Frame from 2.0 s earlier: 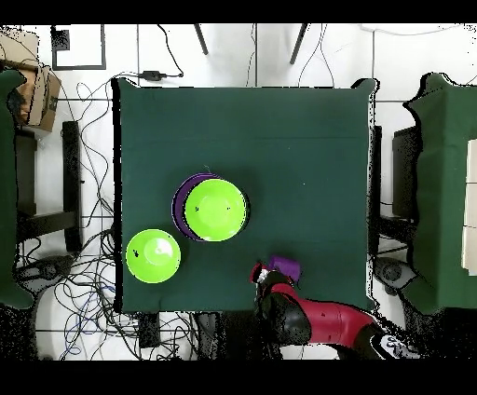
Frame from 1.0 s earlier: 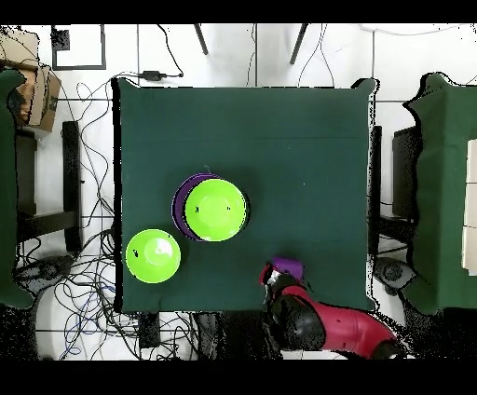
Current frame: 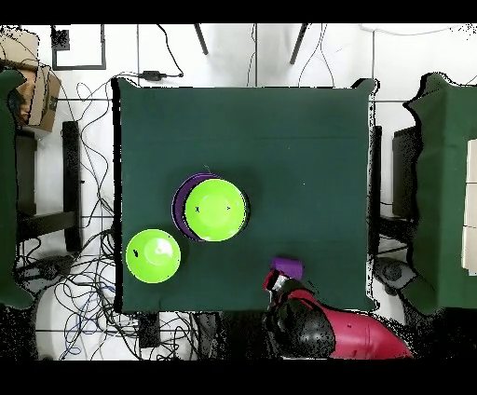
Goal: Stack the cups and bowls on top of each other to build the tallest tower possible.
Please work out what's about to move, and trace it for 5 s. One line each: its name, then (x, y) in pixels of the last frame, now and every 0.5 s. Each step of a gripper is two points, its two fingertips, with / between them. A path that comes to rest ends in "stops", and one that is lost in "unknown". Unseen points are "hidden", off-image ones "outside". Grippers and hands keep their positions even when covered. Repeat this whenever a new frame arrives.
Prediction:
purple plastic cup: (287, 270) (287, 270) (287, 270) (287, 270) (287, 270) (287, 270) (288, 263) (290, 256) (292, 251) (293, 250) hidden
gripper: (278, 270)/(290, 277) (268, 274)/(280, 281) (266, 278)/(278, 285) (262, 280)/(273, 286) (259, 278)/(270, 284) (259, 275)/(270, 281) (261, 270)/(273, 275) (265, 260)/(277, 266) (268, 252)/(281, 258) (275, 244)/(288, 250) (281, 249)/(294, 256)

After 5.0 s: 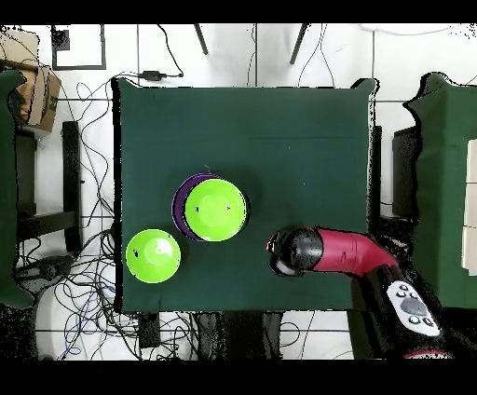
purple plastic cup: hidden (280, 265) (273, 277) hidden (275, 273) (280, 265) (282, 264) (280, 265) hidden hidden hidden
gripper: (281, 249)/(294, 256) (282, 252)/(296, 260) (284, 219)/(296, 228) (276, 196)/(281, 209) (287, 186)/(289, 201) (299, 222)/(300, 237) (319, 235)/(317, 253) (345, 237)/(343, 256) (332, 270)/(325, 282) (343, 274)/(336, 283) (348, 261)/(341, 270)

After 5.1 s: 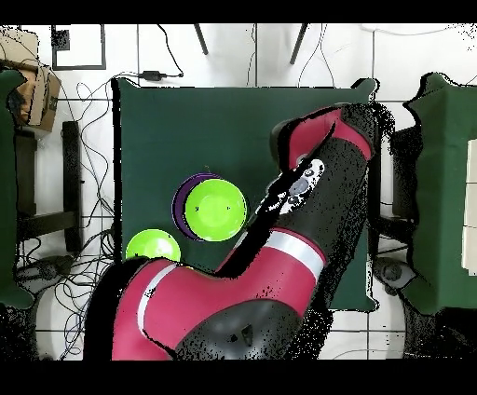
gripper: (346, 258)/(339, 267) (335, 249)/(329, 257) (330, 240)/(324, 246) (334, 233)/(328, 237) (335, 220)/(331, 222) (326, 213)/(323, 216) (323, 194)/(318, 201) (299, 173)/(295, 182) (277, 168)/(276, 176) (276, 177)/(276, 183) (270, 180)/(270, 185)

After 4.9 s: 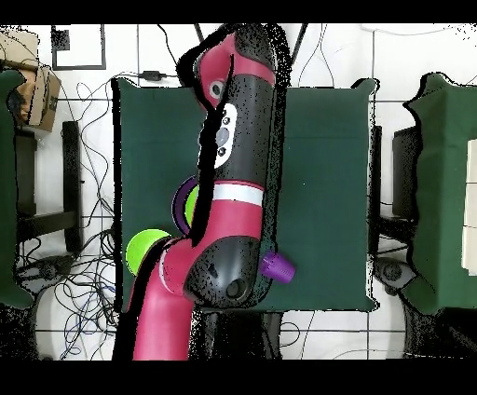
gripper: (274, 179)/(273, 184) (270, 179)/(271, 184) (278, 181)/(277, 185) (276, 187)/(274, 190) (306, 196)/(310, 195) (334, 203)/(341, 201) (323, 200)/(331, 199) (320, 199)/(328, 196) (331, 188)/(341, 185) (331, 182)/(341, 179) (327, 178)/(338, 175)

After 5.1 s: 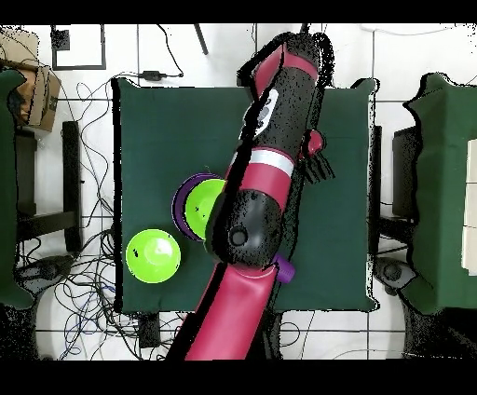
gripper: (317, 181)/(327, 178) (287, 186)/(298, 185) (288, 190)/(298, 189) (275, 194)/(283, 194) (259, 193)/(264, 195) (259, 194)/(263, 196) (261, 195)/(266, 196) (264, 196)/(269, 198) (275, 200)/(279, 201) (282, 204)/(286, 205) (281, 209)/(284, 210)

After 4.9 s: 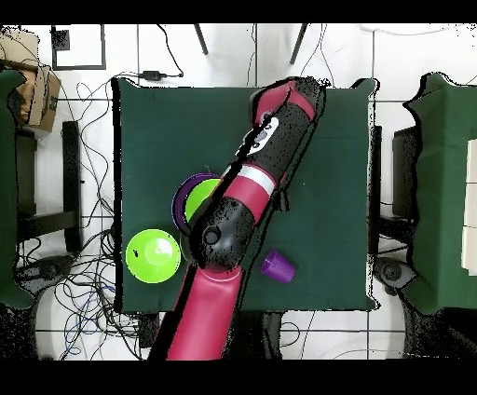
gripper: (281, 209)/(284, 210) (278, 215)/(280, 217) (294, 213)/(297, 214) (305, 213)/(305, 213) (304, 211)/(304, 211) (302, 209)/(305, 210) (297, 207)/(300, 208) (284, 199)/(286, 201) (294, 191)/(295, 193) (287, 178)/(284, 181) (277, 176)/(263, 177)

